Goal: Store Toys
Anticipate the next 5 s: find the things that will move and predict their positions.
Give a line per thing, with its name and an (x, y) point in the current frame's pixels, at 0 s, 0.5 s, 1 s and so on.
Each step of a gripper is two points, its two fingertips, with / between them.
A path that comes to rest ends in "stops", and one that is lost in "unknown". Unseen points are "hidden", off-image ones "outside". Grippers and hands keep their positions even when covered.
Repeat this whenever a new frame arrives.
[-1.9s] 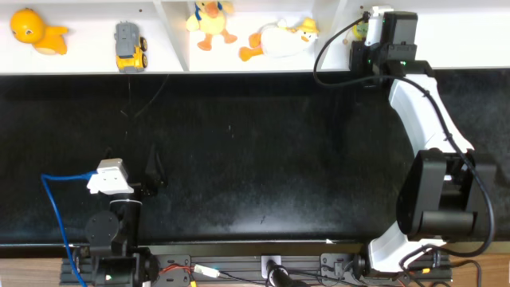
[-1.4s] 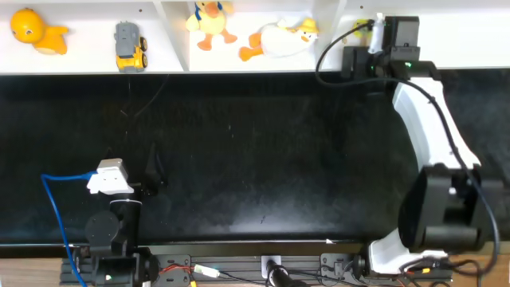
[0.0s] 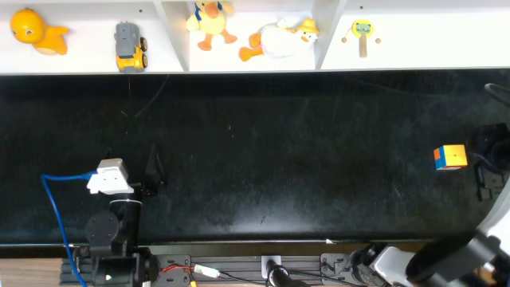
multicolored puzzle cube: (450, 157) (450, 157) (450, 157) (450, 157) (449, 157) (449, 156) (453, 153) hidden (465, 63) (461, 55) (455, 41)
robot's right gripper: (469, 147)/(481, 189) (474, 139)/(486, 179) (450, 137)/(465, 173) (448, 141)/(459, 176) (442, 143)/(453, 175) (446, 151)/(451, 165) (450, 148)/(459, 162) (458, 104)/(474, 115) (454, 65)/(473, 67) (459, 39)/(478, 36) (442, 37)/(460, 34)

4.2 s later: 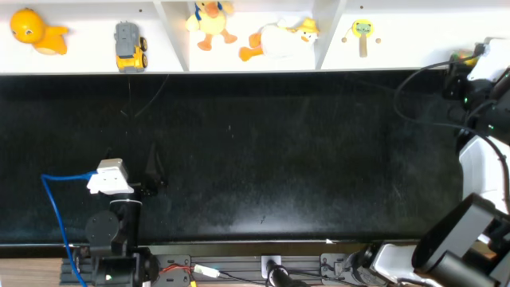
multicolored puzzle cube: (465, 63) (459, 50) (454, 36) (451, 30) stops
robot's right gripper: (456, 54)/(475, 54) (453, 38)/(471, 35) (444, 28)/(461, 26) (441, 24)/(457, 24) (432, 25)/(466, 31) (440, 51)/(480, 66) (317, 69)/(358, 54) (296, 78)/(336, 59) (309, 96)/(352, 74) (334, 128)/(388, 101) (325, 149)/(371, 131)

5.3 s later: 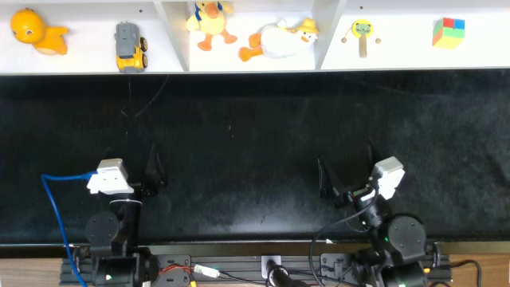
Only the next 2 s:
robot's right gripper: (321, 157)/(359, 144) (330, 148)/(365, 144) stops

